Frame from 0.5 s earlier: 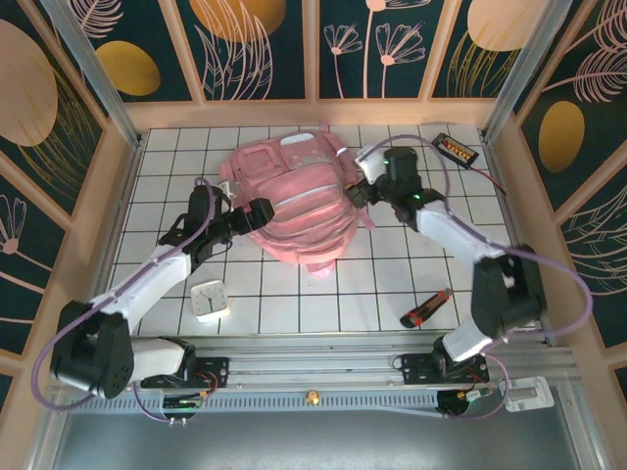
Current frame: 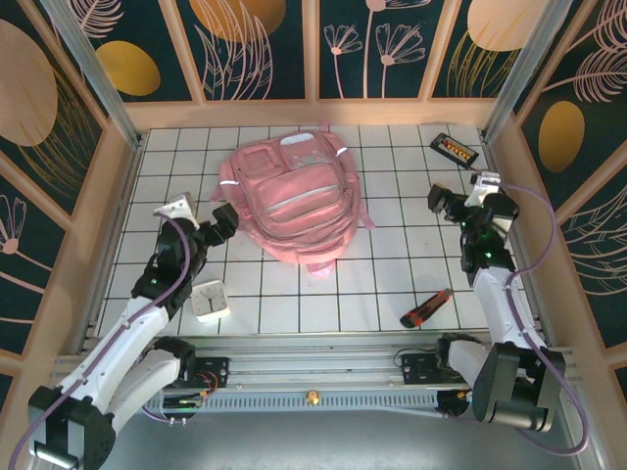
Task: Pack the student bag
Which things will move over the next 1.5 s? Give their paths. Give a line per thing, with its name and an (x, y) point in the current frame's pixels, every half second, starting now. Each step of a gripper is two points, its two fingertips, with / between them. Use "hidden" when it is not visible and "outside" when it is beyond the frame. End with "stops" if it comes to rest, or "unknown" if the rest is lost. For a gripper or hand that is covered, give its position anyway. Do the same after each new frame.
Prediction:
robot's left gripper: (195, 217)/(227, 206) (167, 228)/(202, 214) (164, 230)/(199, 221) (161, 225)/(196, 216)
robot's right gripper: (438, 185)/(473, 191) (433, 210)/(462, 218) (419, 213)/(450, 216) (419, 213)/(451, 215)

